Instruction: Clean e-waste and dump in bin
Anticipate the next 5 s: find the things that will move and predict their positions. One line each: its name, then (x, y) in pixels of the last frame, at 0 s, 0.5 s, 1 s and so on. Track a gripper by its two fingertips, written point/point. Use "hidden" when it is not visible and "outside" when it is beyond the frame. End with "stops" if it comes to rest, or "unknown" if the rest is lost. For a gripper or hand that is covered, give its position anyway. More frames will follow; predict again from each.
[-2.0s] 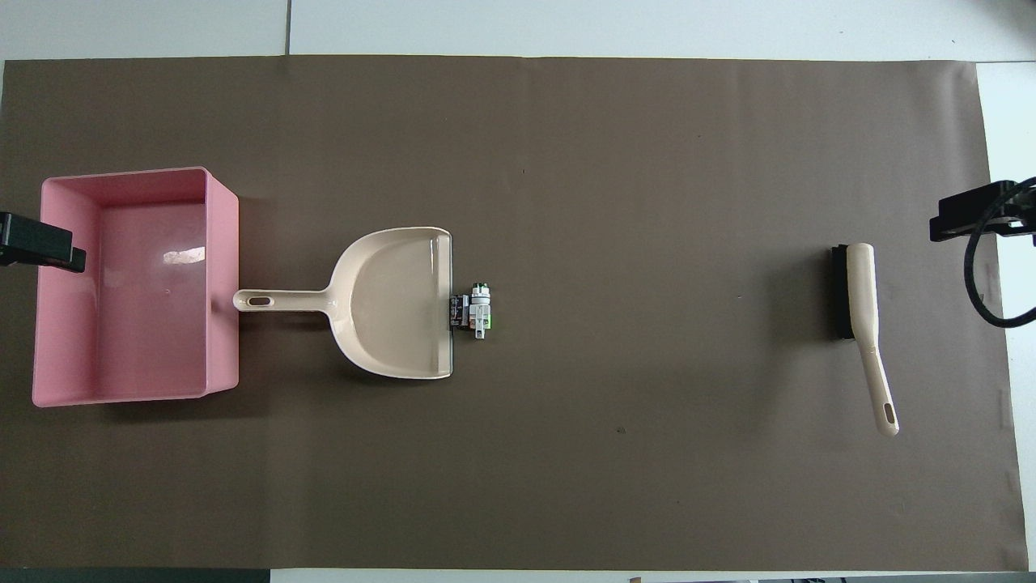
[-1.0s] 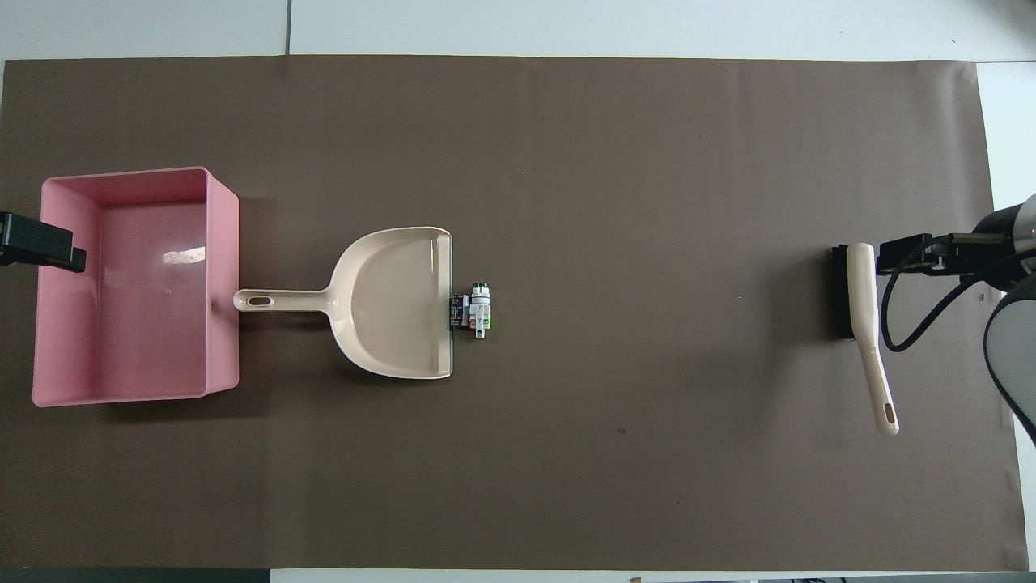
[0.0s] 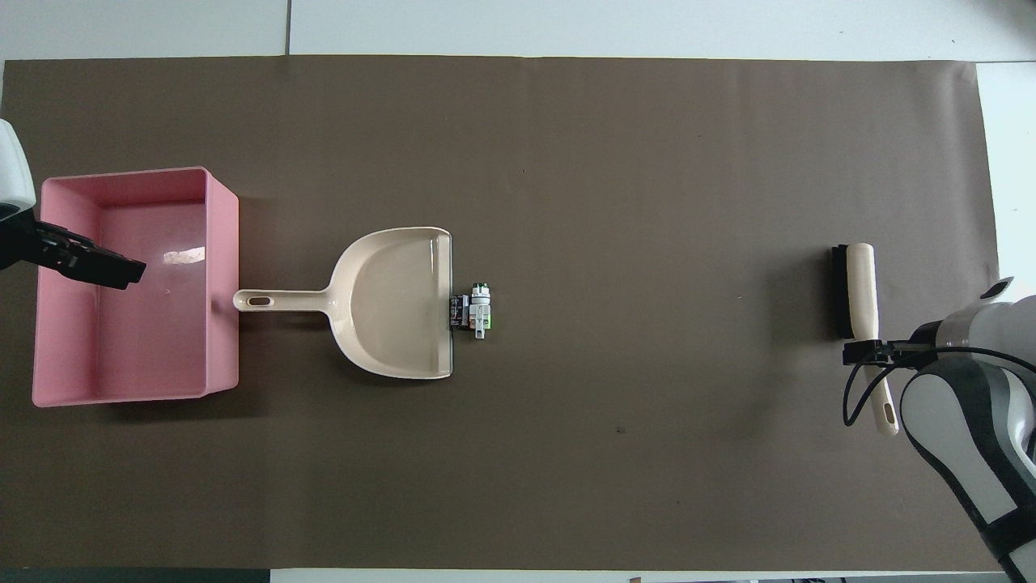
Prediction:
beige hand brush with black bristles: (864, 324) (864, 324) (864, 325) (848, 311) (775, 296) (659, 305) (584, 320) (527, 336) (461, 360) (437, 361) (511, 332)
small black electronic component: (460, 311) (460, 311) (460, 311) (460, 311) (461, 308) (465, 300) (467, 296) (468, 296) (426, 287) (387, 259) (394, 258)
white and green push-button switch: (481, 311) (481, 311) (481, 311) (481, 311) (482, 311) (485, 311) (485, 311) (484, 312) (436, 333) (390, 348) (399, 347)
robot's left gripper: (135, 271)/(62, 237) (220, 309)/(191, 244) (270, 327)/(256, 267) (309, 323)/(298, 270) (318, 329)/(310, 278) (318, 313)/(315, 293) (298, 306)/(296, 285) (299, 310)/(299, 289) (305, 317)/(306, 296) (312, 317)/(313, 296) (320, 317)/(319, 296)
robot's right gripper: (907, 360)/(847, 356) (901, 370)/(845, 368) (883, 371)/(853, 371) (876, 367)/(859, 367) (788, 338)/(770, 339) (662, 348)/(644, 349) (603, 365)/(586, 367) (542, 367)/(526, 369) (469, 402)/(453, 404) (451, 403)/(434, 405) (531, 384)/(512, 385)

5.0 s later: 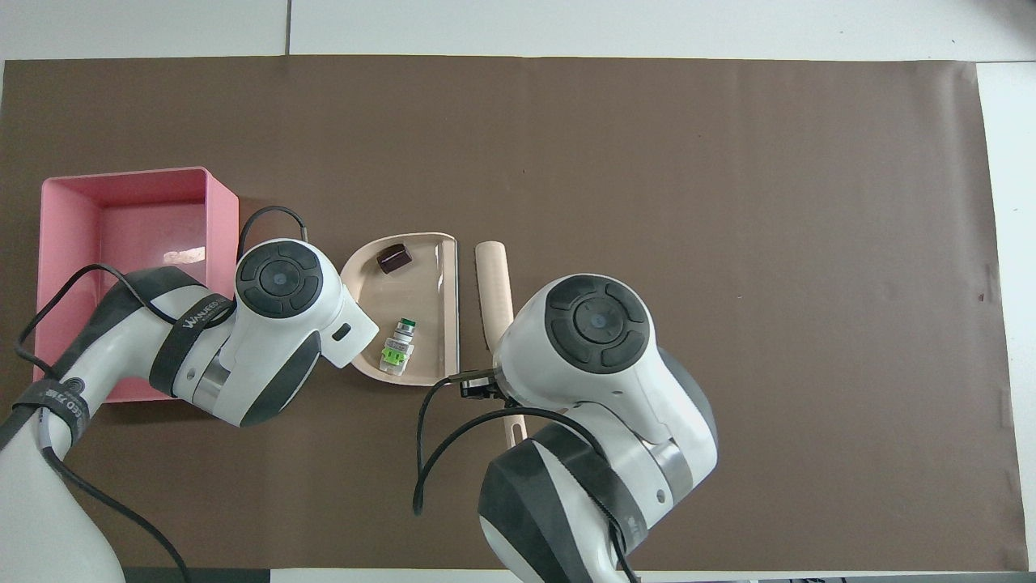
beige dustpan: (376, 308) (383, 308) (304, 289) (168, 259) (58, 247) (39, 249) (45, 261) (38, 266) (17, 284) (16, 288) (30, 291)
beige hand brush with black bristles: (500, 335) (752, 271) (850, 271) (868, 293) (862, 305) stops
small black electronic component: (393, 258) (401, 258) (321, 233) (189, 199) (72, 190) (51, 193) (77, 220) (190, 277) (197, 285) stops
white and green push-button switch: (398, 347) (407, 348) (330, 333) (204, 308) (88, 294) (59, 295) (58, 303) (95, 306) (185, 308) stops
robot's left gripper: (319, 317)/(319, 296) (330, 319)/(329, 298) (254, 308)/(253, 284) (102, 283)/(99, 258) outside outside outside outside outside outside outside
robot's right gripper: (521, 386)/(503, 388) (774, 316)/(753, 315) (896, 312)/(878, 313) (887, 340)/(869, 340) (878, 351)/(862, 352) (882, 352)/(866, 353) (899, 347)/(853, 350) (867, 293)/(796, 292) (974, 252)/(881, 244) outside/(956, 241) outside/(952, 246)

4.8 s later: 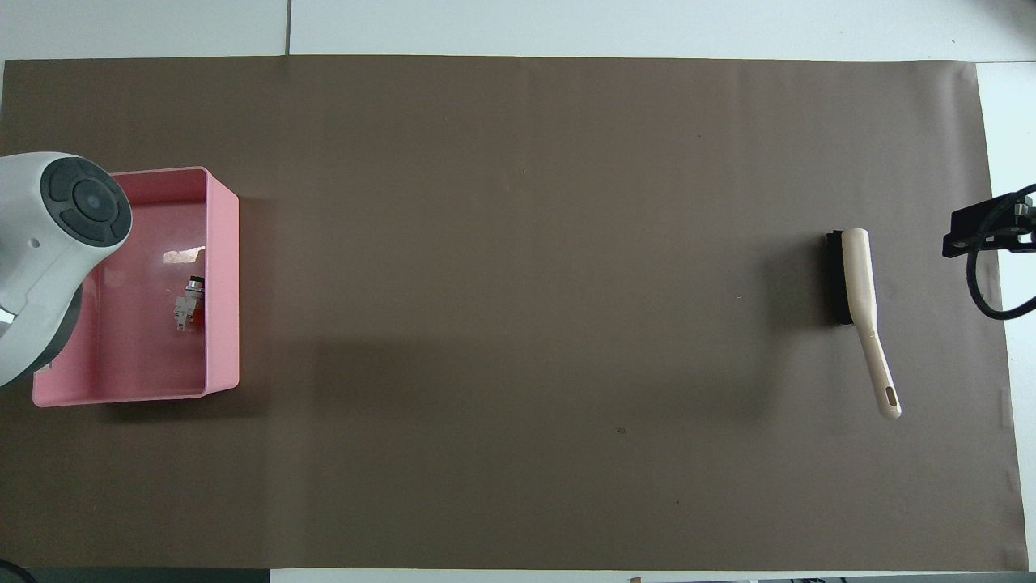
beige dustpan: (19, 290) (57, 295) (177, 300) (296, 308) (376, 321) (390, 327) stops
robot's left gripper: outside outside (65, 299)/(64, 273) (226, 314)/(229, 290) (317, 324)/(318, 302) (333, 330)/(334, 309) (333, 340)/(334, 307) (303, 361)/(284, 305) (253, 355)/(196, 323) (155, 311)/(82, 306) (60, 279)/outside

